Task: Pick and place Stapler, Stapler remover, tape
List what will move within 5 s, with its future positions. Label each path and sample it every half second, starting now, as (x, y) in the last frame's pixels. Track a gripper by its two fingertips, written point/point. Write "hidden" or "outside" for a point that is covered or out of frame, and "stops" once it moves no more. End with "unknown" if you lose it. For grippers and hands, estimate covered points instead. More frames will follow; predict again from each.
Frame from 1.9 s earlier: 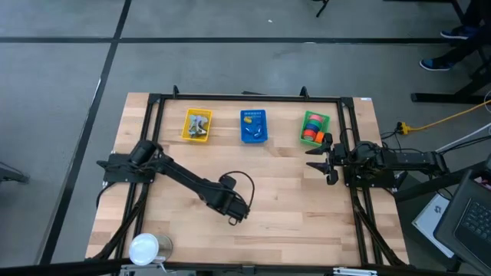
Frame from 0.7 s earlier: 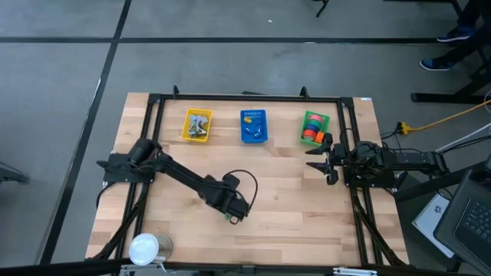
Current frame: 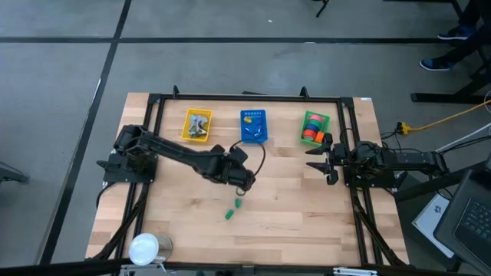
robot's left gripper: (238, 162)/(241, 164) (252, 141)/(254, 144) (257, 125)/(259, 128) (258, 117)/(260, 120) (261, 115)/(263, 118) (260, 121)/(262, 123) (256, 117)/(259, 120) (255, 116)/(260, 121) (267, 121)/(271, 127) (274, 141)/(276, 149) (271, 163)/(271, 170)

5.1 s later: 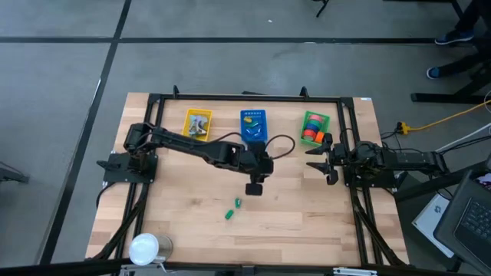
robot's left gripper: (269, 167)/(269, 174) (252, 189)/(249, 196) (244, 199)/(237, 202) (242, 202)/(235, 202) (246, 199)/(236, 199) (246, 202)/(235, 203) (239, 201)/(235, 202) (242, 192)/(240, 193) (255, 175)/(253, 177) (260, 159)/(259, 161) (262, 136)/(262, 139)

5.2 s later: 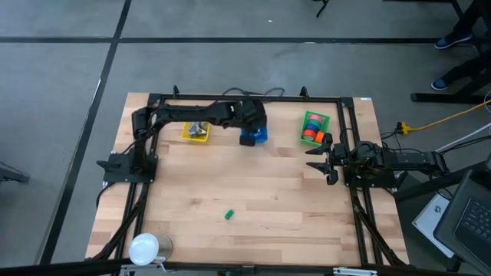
robot's left gripper: (259, 122)/(258, 124) (257, 122)/(257, 124) (260, 118)/(261, 125) (262, 119)/(262, 128) (276, 142)/(276, 152) (263, 174)/(263, 185) (236, 189)/(239, 199) (230, 201)/(237, 209) (227, 209)/(234, 217) (227, 210)/(232, 216) (227, 212)/(229, 214)

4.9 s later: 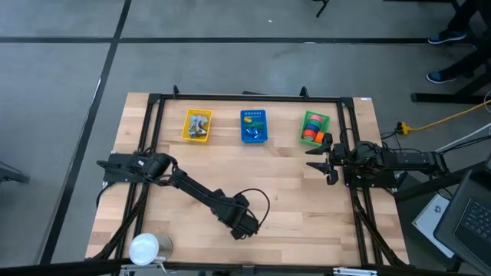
robot's left gripper: (227, 213)/(229, 215) (237, 194)/(238, 197) (248, 169)/(249, 172) (255, 149)/(257, 152) (257, 126)/(259, 128) (257, 112)/(260, 115) (256, 106)/(258, 109) (259, 108)/(263, 113) (258, 105)/(265, 113) (270, 132)/(272, 142) (264, 146)/(265, 155)

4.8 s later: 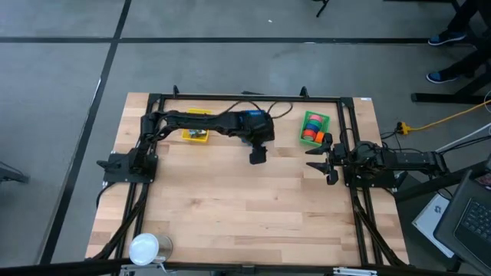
robot's left gripper: (266, 140)/(267, 150) (256, 152)/(257, 161) (229, 152)/(228, 161) (211, 151)/(210, 160) (205, 156)/(204, 166) (203, 158)/(202, 169) (203, 159)/(202, 170) (202, 161)/(200, 172) (196, 155)/(195, 166) (195, 146)/(195, 156) (196, 146)/(196, 155)

